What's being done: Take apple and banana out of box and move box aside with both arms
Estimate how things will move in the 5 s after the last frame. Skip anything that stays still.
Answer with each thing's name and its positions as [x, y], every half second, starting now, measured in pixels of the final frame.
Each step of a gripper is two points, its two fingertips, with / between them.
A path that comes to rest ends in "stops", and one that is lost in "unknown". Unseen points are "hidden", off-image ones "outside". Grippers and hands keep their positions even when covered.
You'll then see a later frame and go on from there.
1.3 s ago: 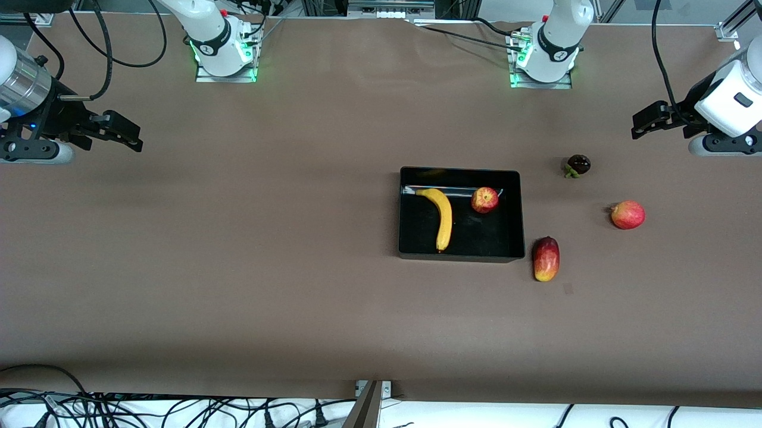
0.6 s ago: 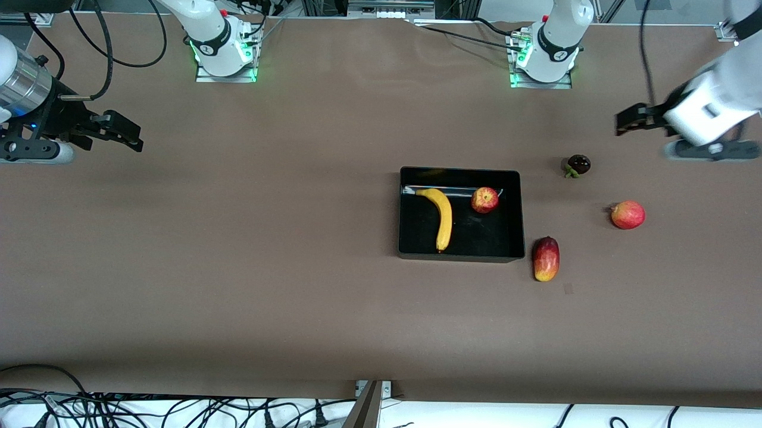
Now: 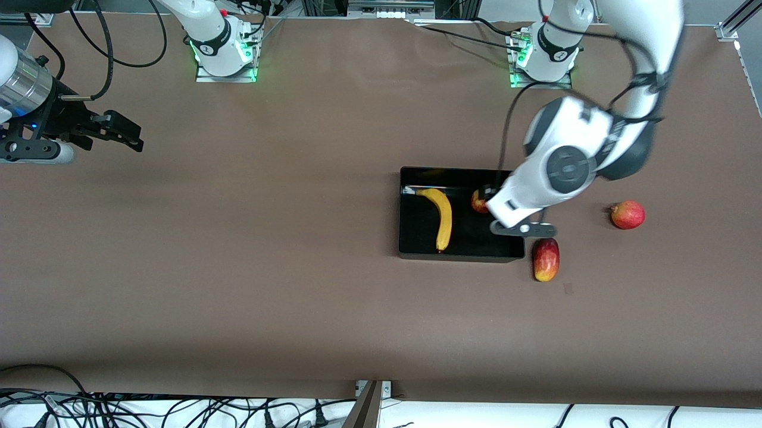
red-yellow apple: [485, 200] hidden hidden hidden [551, 185] hidden [552, 191] [552, 191] [552, 191] hidden [552, 191]
yellow banana: [442, 216] [442, 216] [442, 216] [442, 216] [442, 216] [442, 216] [442, 216] [442, 216] [438, 216] [465, 210] [547, 209]
robot's left gripper: [486, 198]/[522, 200] [465, 202]/[497, 204] [470, 200]/[495, 203] [501, 194]/[527, 197] [550, 189]/[574, 195] [542, 191]/[573, 201] [499, 198]/[533, 206] [433, 214]/[464, 216] [427, 221]/[446, 223] [457, 212]/[469, 214] [551, 213]/[563, 218]
robot's right gripper: [92, 146]/[139, 148] [92, 146]/[139, 148] [92, 146]/[139, 148] [92, 146]/[139, 148] [93, 146]/[139, 148] [94, 146]/[140, 148] [94, 146]/[141, 147] [94, 146]/[141, 147] [94, 146]/[141, 147] [96, 153]/[144, 152] [191, 176]/[232, 168]

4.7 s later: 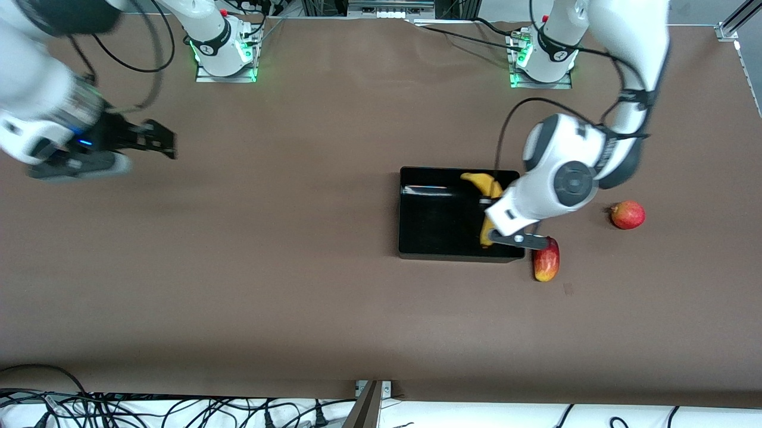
yellow banana: [488, 206] [582, 213] [584, 236] stops
black box: [461, 214] [461, 214] [461, 214] [461, 214] [455, 215] [396, 228] [261, 232] [221, 224] [218, 219] stops
robot's left gripper: [488, 210]/[500, 212] [584, 222]/[597, 228] [582, 243]/[593, 249] [582, 227]/[613, 242] [604, 163]/[645, 171] [636, 154]/[683, 158] [642, 137]/[690, 140] stops
robot's right gripper: [124, 161]/[170, 155] [257, 193]/[296, 188] [353, 208]/[387, 208] [385, 210]/[407, 210] [394, 214]/[395, 214] [328, 230]/[329, 230] [194, 239]/[196, 239] [158, 231]/[159, 231] [161, 220]/[162, 220] [145, 221]/[157, 221] [93, 209]/[133, 204]

